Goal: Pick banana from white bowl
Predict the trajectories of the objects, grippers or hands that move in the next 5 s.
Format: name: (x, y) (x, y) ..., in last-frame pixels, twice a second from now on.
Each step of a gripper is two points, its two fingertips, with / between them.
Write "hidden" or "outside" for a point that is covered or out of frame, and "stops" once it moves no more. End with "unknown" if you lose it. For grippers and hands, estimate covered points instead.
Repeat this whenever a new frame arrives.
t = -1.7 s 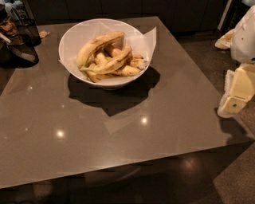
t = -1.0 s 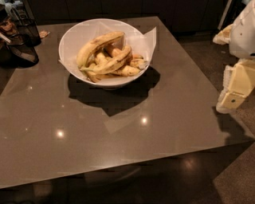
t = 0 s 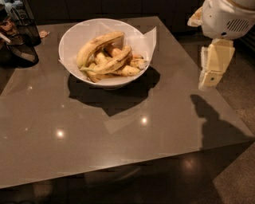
robot gripper: (204, 88)/(189, 24) (198, 80)/(177, 18) (191, 73)/(166, 13) (185, 68)/(157, 9) (176, 61)/(145, 6) (165, 55)/(131, 3) (155, 52)/(120, 4) (145, 51)/(120, 17) (139, 50)/(119, 24) (135, 51)/(116, 29) (131, 56)/(113, 35)

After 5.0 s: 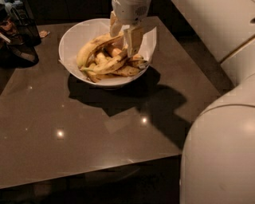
spotted yellow banana: (112, 64) (112, 64) (112, 64) (112, 64) (112, 64) (112, 64) (114, 64) (114, 64) (114, 62) (115, 61) (116, 59)
robot gripper: (131, 56)/(113, 35) (129, 61)/(112, 42) (128, 64)/(111, 47) (129, 67)/(112, 49) (130, 68)/(113, 51) (132, 68)/(114, 51) (133, 67)/(115, 50) (132, 65)/(118, 54) (131, 62)/(120, 54) (132, 62)/(122, 53) (133, 61)/(124, 52)

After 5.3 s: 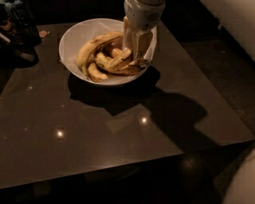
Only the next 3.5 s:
spotted yellow banana: (119, 60) (119, 59) (119, 55) (117, 55) (116, 56) (114, 57) (112, 58) (98, 67)
robot gripper: (136, 59)/(128, 49) (135, 58)/(127, 47) (136, 54)/(128, 42) (131, 55)/(124, 42) (130, 57)/(122, 43) (127, 60)/(118, 44) (125, 62)/(116, 45) (111, 73)/(103, 53)

